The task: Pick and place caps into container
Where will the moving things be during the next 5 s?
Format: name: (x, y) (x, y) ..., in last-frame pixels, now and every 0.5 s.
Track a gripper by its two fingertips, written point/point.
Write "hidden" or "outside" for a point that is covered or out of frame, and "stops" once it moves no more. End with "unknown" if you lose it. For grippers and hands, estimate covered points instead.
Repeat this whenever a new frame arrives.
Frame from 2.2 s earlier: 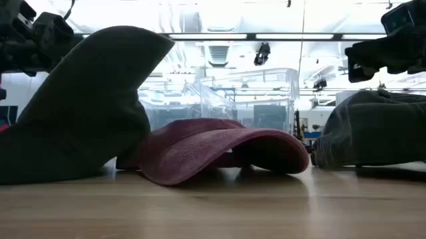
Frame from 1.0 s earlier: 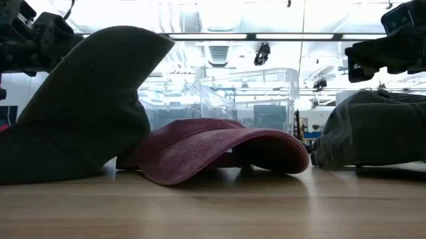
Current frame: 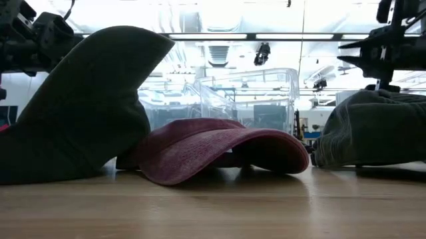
dark stitched cap: (381, 130) (381, 130) (381, 130) (381, 130) (381, 130) (372, 133) (370, 134) (343, 96) (269, 16) (267, 51) (280, 104)
clear plastic container: (248, 116) (248, 116) (248, 116) (248, 116) (248, 116) (248, 116) (248, 116) (248, 116) (248, 116) (257, 117) (269, 116)
robot's right gripper: (339, 50)/(338, 57) (383, 51)/(384, 67) outside outside outside outside outside outside outside (294, 1)/(294, 1) (289, 45)/(292, 46)

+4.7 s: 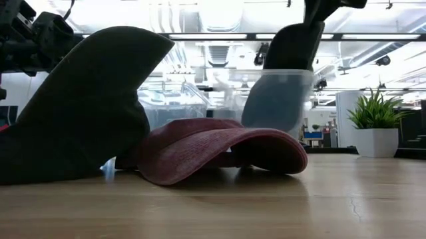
dark stitched cap: (281, 84) (280, 118) (272, 122) (272, 122) (272, 122) (272, 122) (272, 122) (272, 122) (272, 122) (276, 123) (282, 124)
dark green cap: (81, 113) (81, 113) (81, 113) (81, 113) (81, 113) (82, 114) (103, 98) (197, 32) (257, 60) (281, 82) (296, 102)
clear plastic container: (262, 117) (274, 116) (274, 116) (274, 116) (274, 116) (274, 116) (274, 116) (274, 116) (274, 116) (283, 115) (294, 114)
robot's left gripper: (104, 60)/(94, 49) (104, 60)/(94, 49) (104, 61)/(94, 49) (100, 35)/(91, 15) (104, 30)/(98, 11) (101, 22)/(93, 1) (100, 21)/(92, 0) (100, 22)/(93, 1) (102, 23)/(94, 2) stops
robot's right gripper: (305, 34)/(305, 34) (285, 55)/(293, 57) outside/(283, 9) outside (200, 7)/(224, 35) (142, 35)/(170, 63) (158, 46)/(159, 46) outside (293, 10)/(293, 10) (319, 74)/(320, 74) (297, 78)/(305, 78)

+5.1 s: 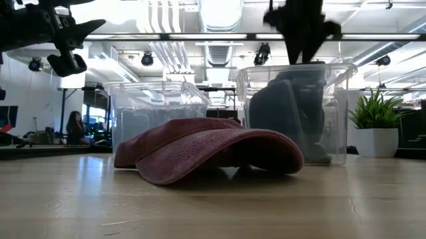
maroon cap: (210, 150) (210, 150) (210, 150) (202, 148) (193, 146) (183, 144) (175, 88) (191, 39) (184, 86) (186, 116) (183, 120)
clear plastic container: (157, 119) (157, 119) (157, 119) (157, 119) (157, 119) (157, 119) (157, 119) (158, 120) (161, 121) (190, 119) (190, 119)
robot's left gripper: (103, 24)/(96, 4) (108, 43)/(103, 23) (91, 40)/(85, 20) (91, 78)/(84, 65) (103, 85)/(96, 74) (107, 86)/(101, 75) (113, 81)/(110, 71) outside outside outside outside
robot's right gripper: (292, 67)/(302, 68) outside/(288, 10) (341, 43)/(302, 45) (264, 118)/(242, 91) (222, 151)/(221, 117) (205, 141)/(208, 125) (202, 75)/(202, 74) outside (206, 68)/(206, 68) (205, 82)/(209, 83) (215, 24)/(222, 30)

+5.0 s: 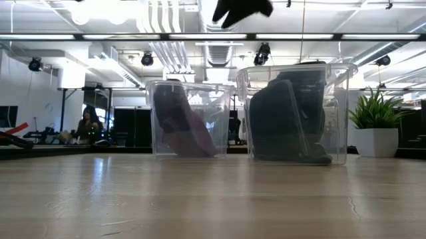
robot's left gripper: outside (138, 18)/outside (133, 20)/(128, 5) (133, 51)/(128, 38) (115, 94)/(112, 84) (104, 63)/(97, 55) stops
robot's right gripper: (215, 24)/(222, 30) outside/(295, 4) outside (333, 23)/(326, 35) (334, 78)/(329, 86) (327, 39)/(321, 49) (327, 16)/(321, 27) (330, 22)/(324, 32) (365, 14)/(352, 23) (363, 43)/(350, 51) (362, 43)/(350, 52)

